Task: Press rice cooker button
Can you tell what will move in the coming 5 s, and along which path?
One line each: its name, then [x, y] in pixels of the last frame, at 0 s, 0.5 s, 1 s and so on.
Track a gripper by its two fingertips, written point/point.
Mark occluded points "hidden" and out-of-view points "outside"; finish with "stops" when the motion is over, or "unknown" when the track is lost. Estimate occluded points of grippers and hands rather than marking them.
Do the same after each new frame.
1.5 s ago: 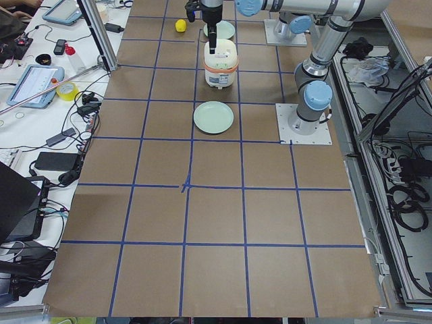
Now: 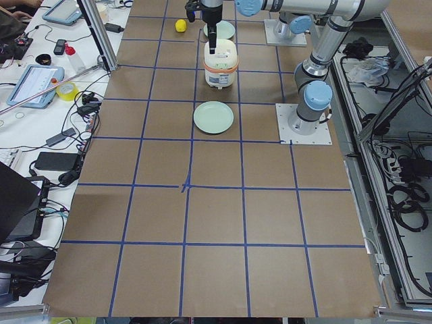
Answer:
right black gripper: outside outside outside [217, 24]/[217, 22] [217, 30]/[217, 29] [217, 39]/[217, 37] [218, 41]/[218, 39] [218, 42]/[218, 40] [218, 41]/[218, 40] [218, 40]/[218, 39] outside

